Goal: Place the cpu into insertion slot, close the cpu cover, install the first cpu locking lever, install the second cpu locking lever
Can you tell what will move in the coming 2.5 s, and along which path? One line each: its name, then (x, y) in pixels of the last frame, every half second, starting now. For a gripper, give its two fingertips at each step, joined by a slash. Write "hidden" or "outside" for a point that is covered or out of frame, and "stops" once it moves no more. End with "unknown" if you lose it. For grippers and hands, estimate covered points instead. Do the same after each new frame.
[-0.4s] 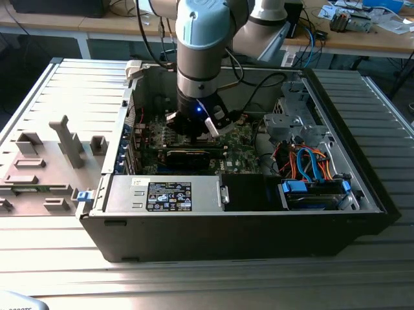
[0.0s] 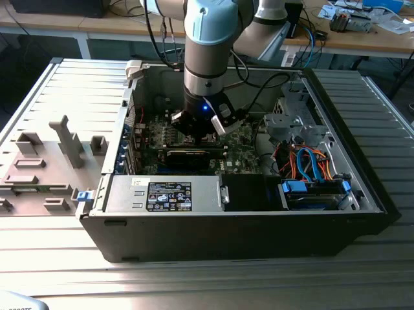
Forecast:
gripper: (198, 143)/(198, 143) (201, 145)/(201, 145) (203, 146)/(203, 146) (204, 145)/(204, 145) (205, 137)/(205, 137) (206, 134)/(206, 134)

